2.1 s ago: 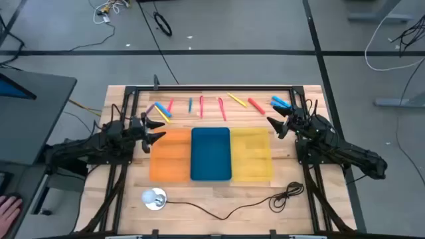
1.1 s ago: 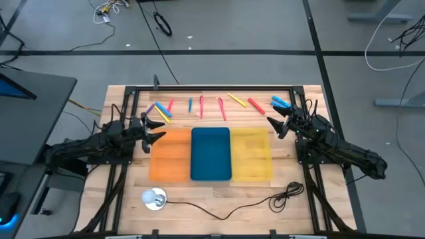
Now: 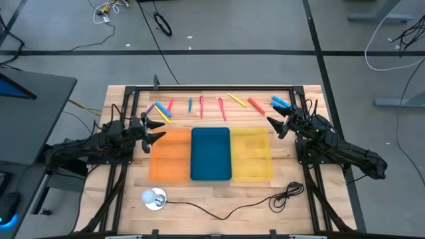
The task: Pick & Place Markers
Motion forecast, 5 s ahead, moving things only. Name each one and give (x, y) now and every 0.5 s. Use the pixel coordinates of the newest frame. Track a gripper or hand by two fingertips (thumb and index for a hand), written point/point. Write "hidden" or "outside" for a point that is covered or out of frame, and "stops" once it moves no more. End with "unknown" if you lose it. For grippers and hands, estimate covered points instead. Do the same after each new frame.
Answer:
robot's right gripper: (267, 117)/(273, 107) (267, 117)/(273, 107) (267, 117)/(273, 107) (267, 117)/(273, 107) (267, 117)/(273, 107) (267, 117)/(273, 107) (276, 106)/(284, 97) (284, 87)/(298, 80) (287, 91)/(301, 84) (285, 107)/(298, 99) (290, 114)/(303, 106)

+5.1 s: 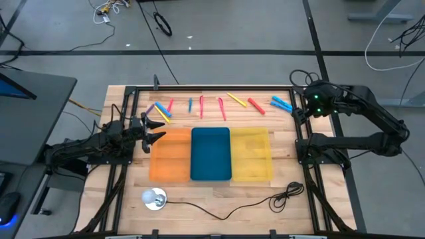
robot's right gripper: (291, 115)/(305, 108) (288, 120)/(300, 112) (283, 120)/(295, 110) (273, 113)/(286, 104) (269, 95)/(282, 87) (267, 87)/(280, 79) (263, 81)/(275, 73) (260, 79)/(273, 72) (259, 90)/(268, 84) (256, 96)/(265, 90) (255, 102)/(263, 97)

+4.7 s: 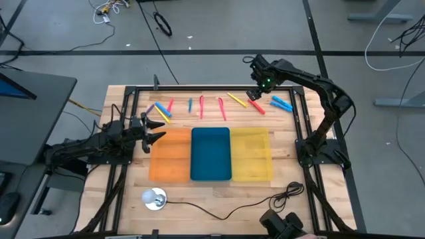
hand on the right: (300, 238)/(312, 234) (294, 238)/(304, 234) (286, 236)/(300, 231) (278, 235)/(295, 228) (274, 234)/(292, 226) (274, 234)/(293, 226) (283, 237)/(298, 231) (294, 238)/(304, 236) outside outside outside
robot's right gripper: (254, 97)/(263, 92) (254, 104)/(262, 98) (254, 111)/(262, 105) (255, 111)/(260, 107) (256, 109)/(258, 108) (256, 109)/(258, 108) (260, 109)/(262, 108) (265, 107)/(267, 106) (263, 106)/(266, 105) (262, 106)/(265, 106) (259, 111)/(262, 111)

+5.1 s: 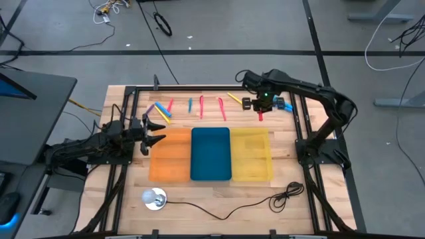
red marker: (260, 110) (259, 125) (258, 139) (260, 145) (260, 149) (258, 151) (257, 153) (255, 154) (255, 154) (259, 153) (262, 152)
robot's right gripper: (258, 113)/(261, 113) (257, 128)/(260, 127) (256, 140)/(259, 140) (259, 147)/(262, 146) (259, 150)/(262, 150) (256, 153)/(259, 153) (256, 156)/(258, 156) (252, 154)/(259, 154) (249, 146)/(259, 147) (254, 144)/(265, 144) (255, 145)/(264, 142)

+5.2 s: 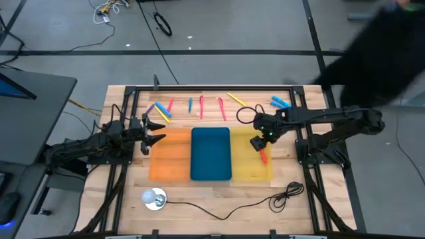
hand on the left: outside outside outside outside outside (336, 238)/(348, 237) (342, 238)/(355, 236) (331, 238)/(344, 236) (325, 238)/(338, 236) (320, 238)/(335, 236) (319, 238)/(334, 236)
robot's right gripper: (256, 146)/(263, 141) (266, 149)/(268, 139) (273, 139)/(275, 130) (278, 124)/(281, 115) (281, 118)/(284, 109) (278, 101)/(281, 93) (278, 99)/(283, 92) (272, 102)/(277, 94) (271, 105)/(276, 97) (271, 109)/(276, 102) (272, 110)/(276, 104)

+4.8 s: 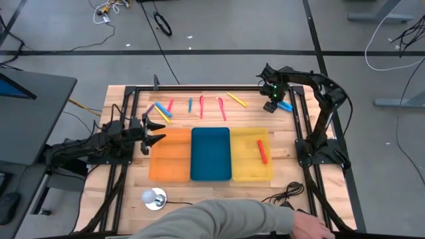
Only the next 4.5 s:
blue marker: (282, 107) (282, 107) (283, 107) (284, 105) (284, 104) (285, 102) (284, 98) (279, 103) (273, 107) (267, 113)
hand on the left: (319, 238)/(334, 236) (319, 238)/(334, 236) (319, 238)/(334, 236) (320, 238)/(334, 236) (320, 238)/(335, 236) (329, 238)/(343, 238) (334, 238)/(348, 238) outside outside outside
robot's left gripper: (166, 126)/(166, 135) (166, 126)/(166, 135) (166, 126)/(166, 135) (166, 126)/(166, 135) (166, 126)/(166, 135) (166, 126)/(166, 135) (166, 126)/(166, 135) (166, 127)/(166, 135) (166, 127)/(166, 135) (166, 138)/(163, 147)
robot's right gripper: (271, 110)/(276, 103) (273, 109)/(276, 105) (275, 108)/(276, 106) (275, 106)/(276, 105) (278, 105)/(279, 103) (279, 100)/(280, 98) (278, 94)/(280, 93) (278, 93)/(280, 93) (272, 97)/(274, 96) (263, 107)/(265, 107)

